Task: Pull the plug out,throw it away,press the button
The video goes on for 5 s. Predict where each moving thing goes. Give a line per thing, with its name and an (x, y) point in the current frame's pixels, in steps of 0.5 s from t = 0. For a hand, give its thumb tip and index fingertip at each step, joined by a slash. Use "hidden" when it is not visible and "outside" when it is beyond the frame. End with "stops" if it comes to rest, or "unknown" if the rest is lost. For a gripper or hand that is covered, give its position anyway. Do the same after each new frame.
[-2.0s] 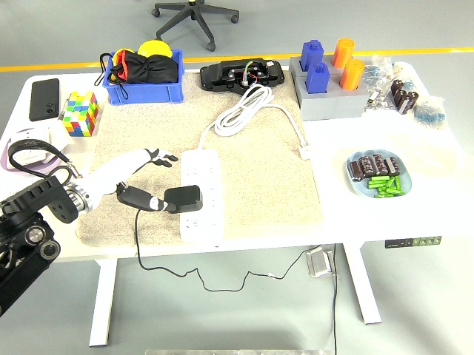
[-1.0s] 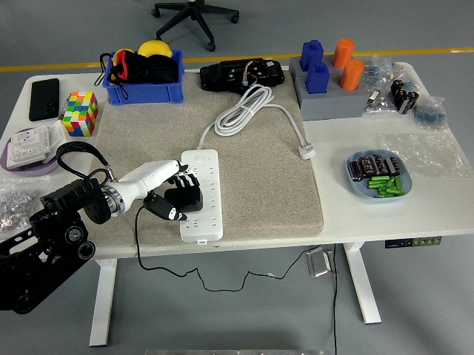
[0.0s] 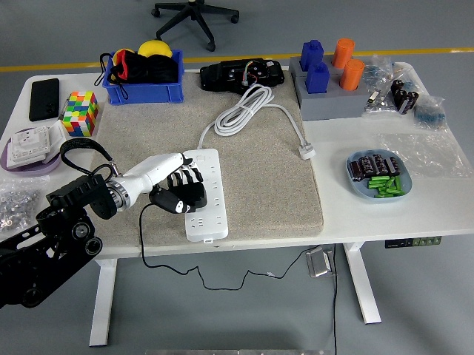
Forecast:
black power adapter plug: (187, 197) (171, 178) (148, 161) (144, 167) (144, 173) stops
white and black robot hand: (194, 209)/(202, 180) (178, 190)/(183, 161) (156, 172)/(158, 144) (152, 176)/(155, 149) (149, 177)/(156, 152) (175, 150)/(178, 107) (187, 143)/(196, 129) (186, 150)/(197, 151) (187, 154)/(198, 160) stops
human hand with watch and ring on the right: outside outside outside outside outside outside (199, 3)/(204, 10) (194, 118)/(223, 133) (195, 147)/(224, 168) stops
human hand on the left: outside outside outside outside outside outside outside (70, 4)/(60, 10) (92, 5)/(84, 11) (95, 10)/(87, 16) (96, 13)/(90, 19)

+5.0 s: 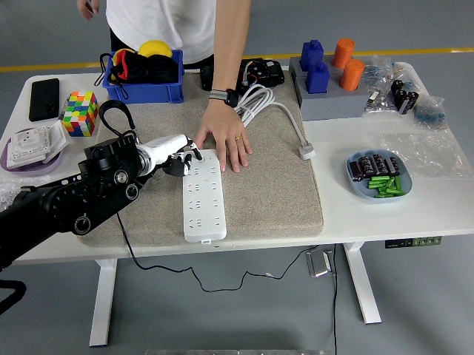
white and black robot hand: (190, 156)/(201, 160) (190, 155)/(201, 158) (178, 106)/(192, 104) (110, 89)/(107, 61) (105, 101)/(98, 69) (109, 101)/(101, 69) (109, 96)/(100, 63) (110, 97)/(101, 64) (110, 95)/(102, 62) (113, 95)/(105, 62) (116, 95)/(107, 62)
human hand with watch and ring on the right: (196, 149)/(223, 171) (197, 149)/(223, 171) (199, 105)/(223, 115) outside outside outside outside outside outside outside outside

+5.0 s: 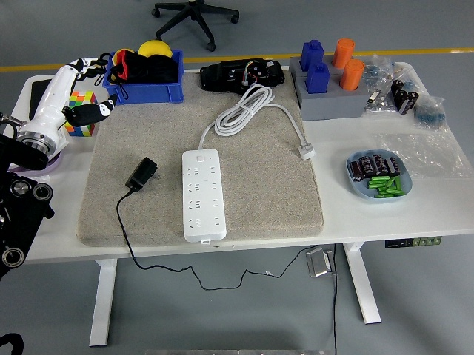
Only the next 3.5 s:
white and black robot hand: (116, 95)/(107, 62) (117, 88)/(111, 55) (121, 96)/(114, 63) (120, 100)/(118, 68) stops

